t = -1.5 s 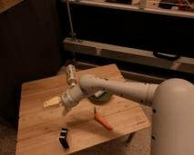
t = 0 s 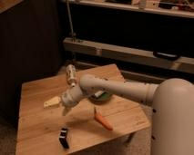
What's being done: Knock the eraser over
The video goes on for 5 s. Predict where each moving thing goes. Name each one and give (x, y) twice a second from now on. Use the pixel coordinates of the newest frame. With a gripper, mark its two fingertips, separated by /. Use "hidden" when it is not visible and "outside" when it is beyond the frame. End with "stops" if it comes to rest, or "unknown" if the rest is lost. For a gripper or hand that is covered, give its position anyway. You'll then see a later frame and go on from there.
robot's right gripper: (44, 108)/(61, 113) (44, 108)/(61, 113) (45, 105)/(64, 109) (51, 98)/(67, 101) (67, 100)/(69, 101) (82, 109)/(83, 109) (82, 109)/(83, 110) (79, 111)/(80, 112) (85, 122)/(87, 123) (81, 132)/(83, 132) (76, 139)/(78, 139)

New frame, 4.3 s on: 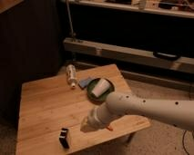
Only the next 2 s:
black eraser with white stripes: (64, 138) (64, 138) (62, 138) (61, 138) (60, 138)
robot's right gripper: (81, 128)/(83, 129) (79, 137)/(80, 138) (73, 140)/(75, 140) (66, 137)/(67, 137) (48, 129)/(50, 129)

